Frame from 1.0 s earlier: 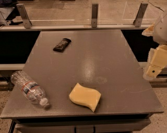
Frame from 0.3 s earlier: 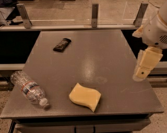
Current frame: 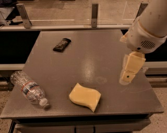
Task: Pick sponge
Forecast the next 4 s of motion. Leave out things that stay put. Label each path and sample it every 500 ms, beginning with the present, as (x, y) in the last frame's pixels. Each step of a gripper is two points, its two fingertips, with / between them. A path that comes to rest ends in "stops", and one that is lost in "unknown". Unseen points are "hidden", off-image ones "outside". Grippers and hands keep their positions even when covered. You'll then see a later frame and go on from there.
yellow sponge: (85, 97) (85, 97) (85, 97) (85, 97) (85, 97) (82, 93) (83, 86) (87, 78) (90, 70)
robot gripper: (123, 83)/(121, 40) (108, 92)/(107, 52) (101, 101)/(100, 61) (95, 109)/(94, 68) (89, 115)/(88, 74) (85, 108)/(84, 82) (86, 98)/(85, 79) (89, 88)/(88, 72) (92, 78)/(92, 64)

